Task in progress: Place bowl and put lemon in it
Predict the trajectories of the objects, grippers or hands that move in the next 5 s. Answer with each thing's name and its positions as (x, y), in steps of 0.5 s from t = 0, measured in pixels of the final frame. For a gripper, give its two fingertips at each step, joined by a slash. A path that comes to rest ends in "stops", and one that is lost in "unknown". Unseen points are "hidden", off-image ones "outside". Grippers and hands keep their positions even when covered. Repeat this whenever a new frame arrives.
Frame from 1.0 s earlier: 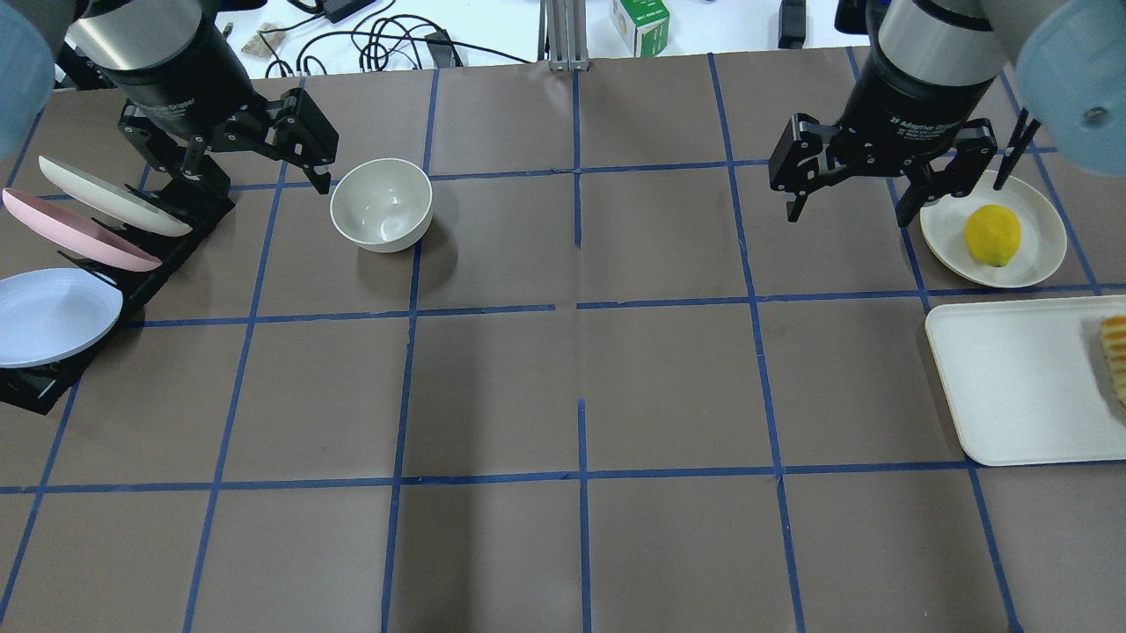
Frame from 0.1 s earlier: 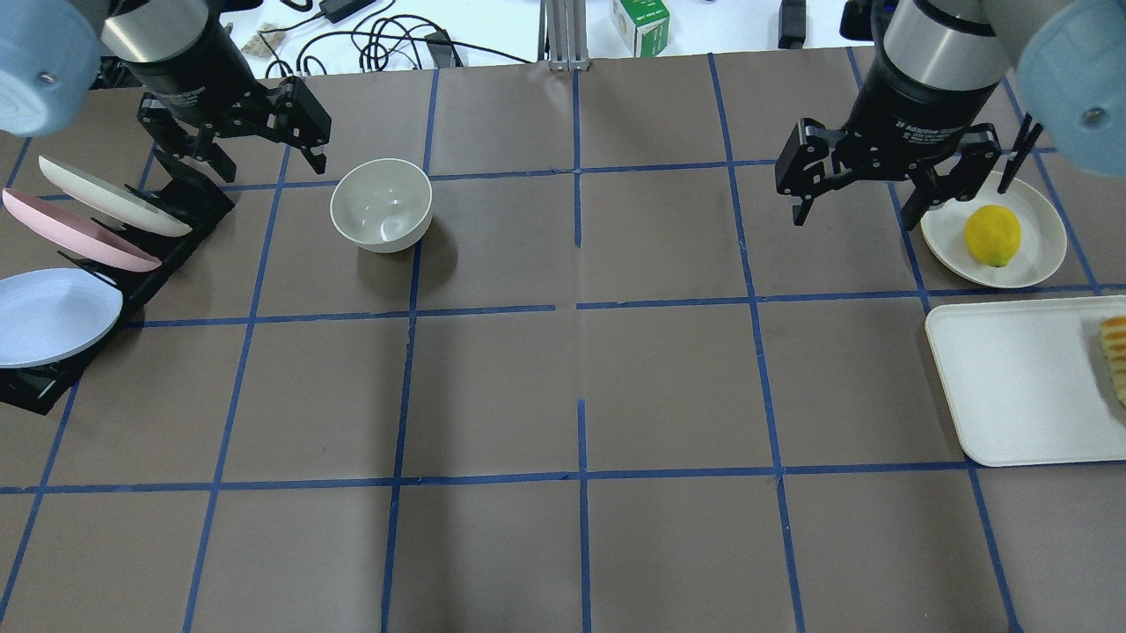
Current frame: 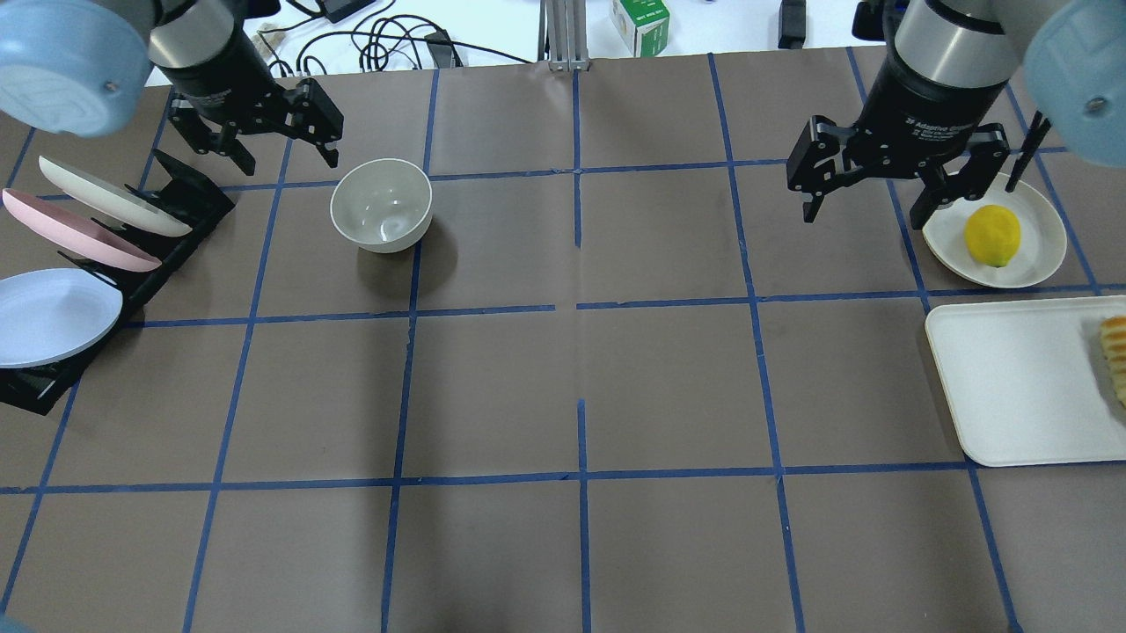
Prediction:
white bowl: (382, 204) (382, 204) (382, 204) (382, 204) (388, 203) (395, 203) (437, 210) (575, 238) (592, 263) (586, 273) (582, 275)
yellow lemon: (992, 234) (992, 234) (992, 234) (992, 234) (994, 233) (996, 233) (985, 225) (940, 201) (866, 201) (769, 207) (687, 226)
robot's left gripper: (254, 169)/(330, 161) (283, 174)/(342, 165) (316, 204)/(368, 196) (331, 214)/(364, 209) (345, 223)/(357, 221) (348, 220)/(348, 220) (400, 219)/(400, 219) (533, 256)/(533, 256) (544, 284)/(544, 284) (537, 288)/(537, 288) (480, 272)/(529, 261)
robot's right gripper: (811, 215)/(909, 222) (923, 182)/(1008, 195) (943, 204)/(1012, 204) (952, 221)/(1014, 211) (966, 239)/(1027, 229) (961, 240)/(1010, 234) (978, 225)/(1018, 220) (915, 199)/(960, 198) (836, 200)/(883, 204) (742, 208)/(788, 217) (666, 220)/(710, 233)

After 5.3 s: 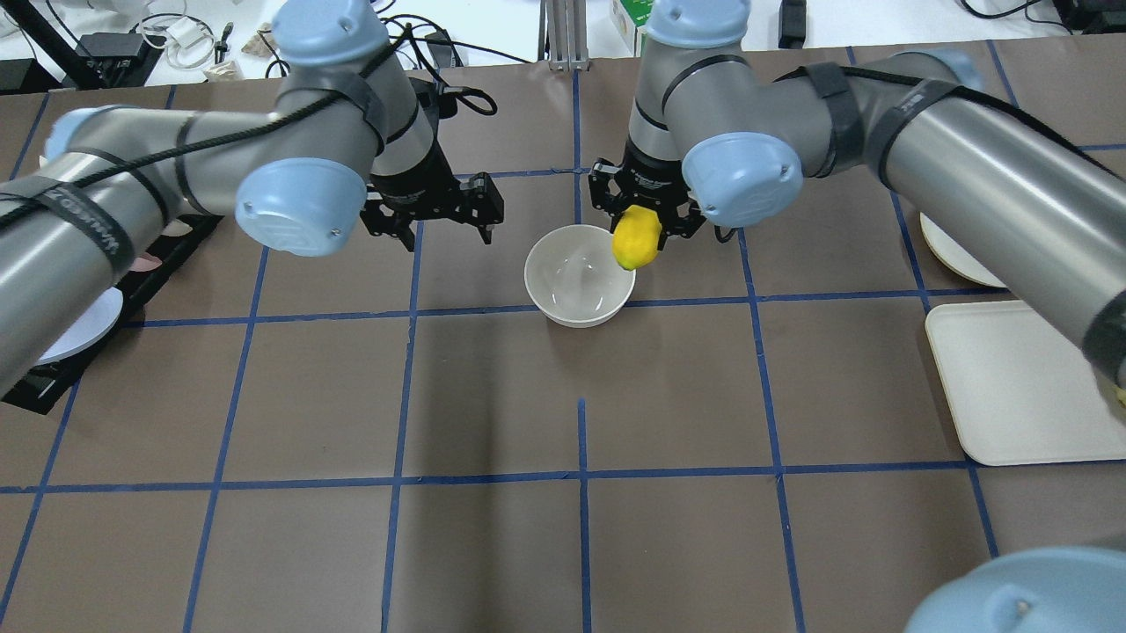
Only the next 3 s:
yellow lemon: (635, 237) (585, 262) (569, 288) stops
robot's left gripper: (416, 246)/(485, 238) (303, 223)/(385, 221) (264, 212)/(353, 212) (245, 209)/(336, 209) (247, 206)/(337, 204) (242, 206)/(334, 205) (233, 196)/(326, 197)
robot's right gripper: (618, 231)/(659, 245) (556, 254)/(595, 266) (550, 283)/(588, 294) (556, 304)/(597, 312) (548, 285)/(609, 297) (576, 219)/(644, 232) (670, 202)/(751, 208)

